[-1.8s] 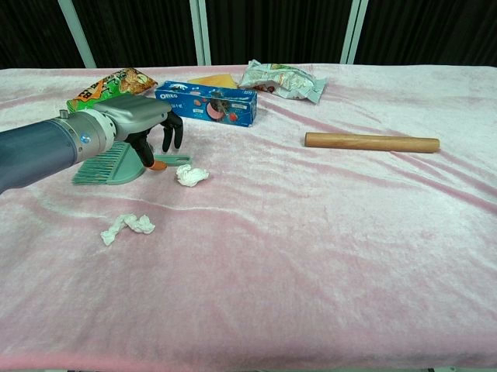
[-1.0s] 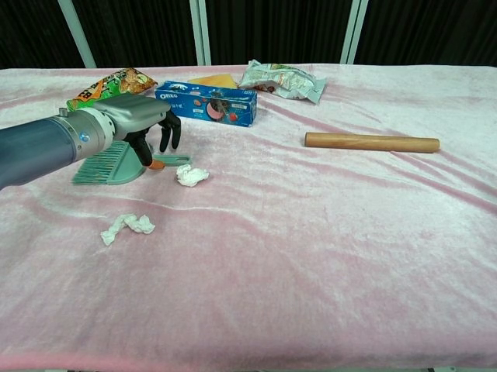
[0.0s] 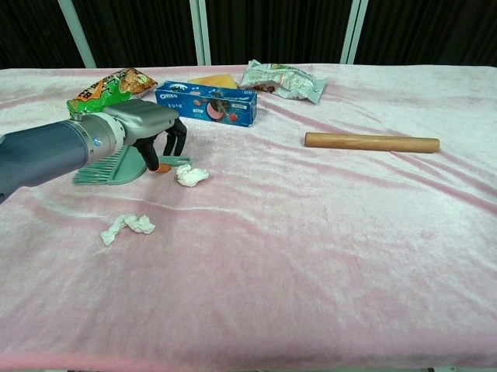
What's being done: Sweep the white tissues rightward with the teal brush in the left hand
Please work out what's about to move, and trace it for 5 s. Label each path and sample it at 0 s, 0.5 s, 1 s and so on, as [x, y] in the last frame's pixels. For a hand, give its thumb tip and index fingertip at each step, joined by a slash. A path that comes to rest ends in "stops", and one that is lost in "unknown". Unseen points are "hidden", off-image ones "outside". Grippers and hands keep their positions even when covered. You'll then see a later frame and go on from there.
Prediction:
teal hand brush: [123, 163] [121, 154] [115, 144] [96, 139] [96, 172] [95, 206] [122, 201] [144, 195] [201, 152] [225, 106] [177, 112]
long twisted white tissue: [127, 227] [127, 227] [127, 227] [127, 227] [127, 227] [127, 227] [130, 227] [141, 226] [181, 215] [191, 212] [191, 212]
crumpled white tissue ball: [192, 175] [192, 175] [192, 175] [192, 175] [192, 175] [192, 175] [192, 175] [192, 175] [197, 173] [204, 168] [205, 167]
five-fingered robot hand: [169, 168]/[176, 156] [167, 157]/[174, 143] [159, 140]/[166, 127] [132, 116]/[136, 104] [115, 138]/[117, 124] [123, 177]/[124, 164] [151, 167]/[147, 157] [176, 157]/[167, 149] [216, 102]/[203, 99] [231, 47]/[214, 44] [196, 56]/[181, 48]

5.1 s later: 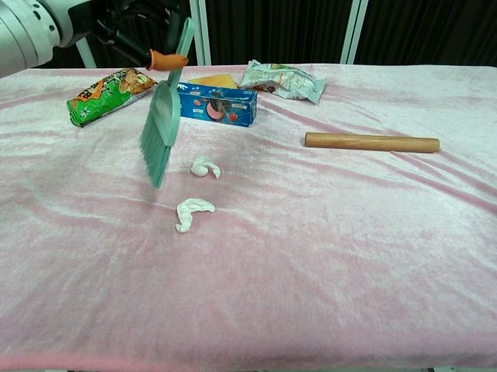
teal hand brush: [164, 116] [149, 167] [152, 202] [182, 209] [219, 189] [262, 161] [260, 105] [219, 86] [175, 130] [213, 148] [279, 125]
long twisted white tissue: [191, 212] [191, 212] [191, 212] [191, 212] hidden [235, 193] [241, 186] [244, 181] [241, 181] [243, 179] [252, 177]
five-fingered robot hand: [186, 61]/[172, 52] [181, 124]/[169, 111] [192, 167]/[180, 154] [225, 177]/[212, 164] [262, 154]/[248, 144] [302, 122]/[287, 114] [287, 49]/[271, 46] [239, 28]/[223, 25] [203, 89]/[189, 79] [250, 112]/[234, 102] [308, 75]/[292, 68]

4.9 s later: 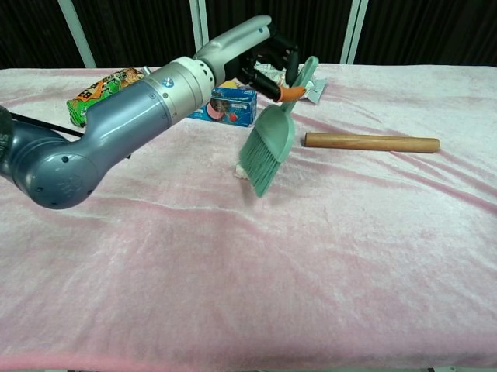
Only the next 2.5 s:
teal hand brush: [272, 136] [309, 81] [209, 77] [160, 126] [124, 169] [140, 183]
long twisted white tissue: [250, 175] [258, 183] stops
five-fingered robot hand: [304, 91]/[290, 84] [323, 10]/[302, 7] [228, 19]/[211, 10] [186, 84]/[172, 74] [154, 143]/[148, 128] [160, 167]/[181, 142]

